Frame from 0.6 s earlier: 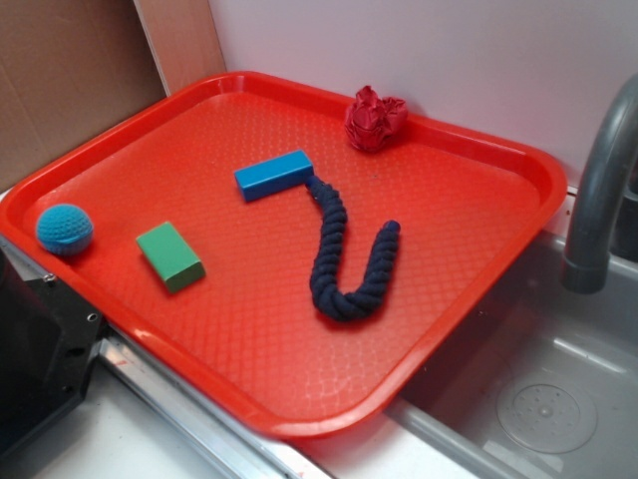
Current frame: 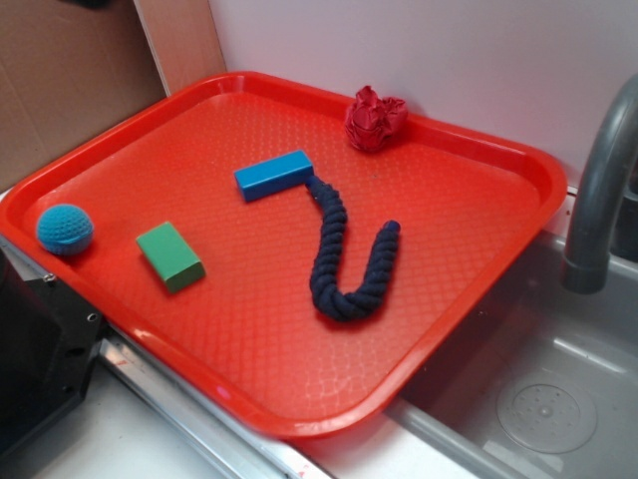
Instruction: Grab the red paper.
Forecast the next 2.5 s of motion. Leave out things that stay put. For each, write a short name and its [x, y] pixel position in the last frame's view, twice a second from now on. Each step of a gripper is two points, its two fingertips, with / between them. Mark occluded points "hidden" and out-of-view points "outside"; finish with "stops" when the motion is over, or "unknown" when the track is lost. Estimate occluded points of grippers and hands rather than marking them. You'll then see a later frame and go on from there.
crumpled red paper: [374, 119] [374, 119] [376, 118] [384, 119] [300, 70] [213, 21]
robot's right gripper: outside/[89, 3] [250, 66]/[306, 82] [335, 122]/[389, 139] [364, 126]/[409, 143] [336, 102]/[362, 112] outside/[171, 1]

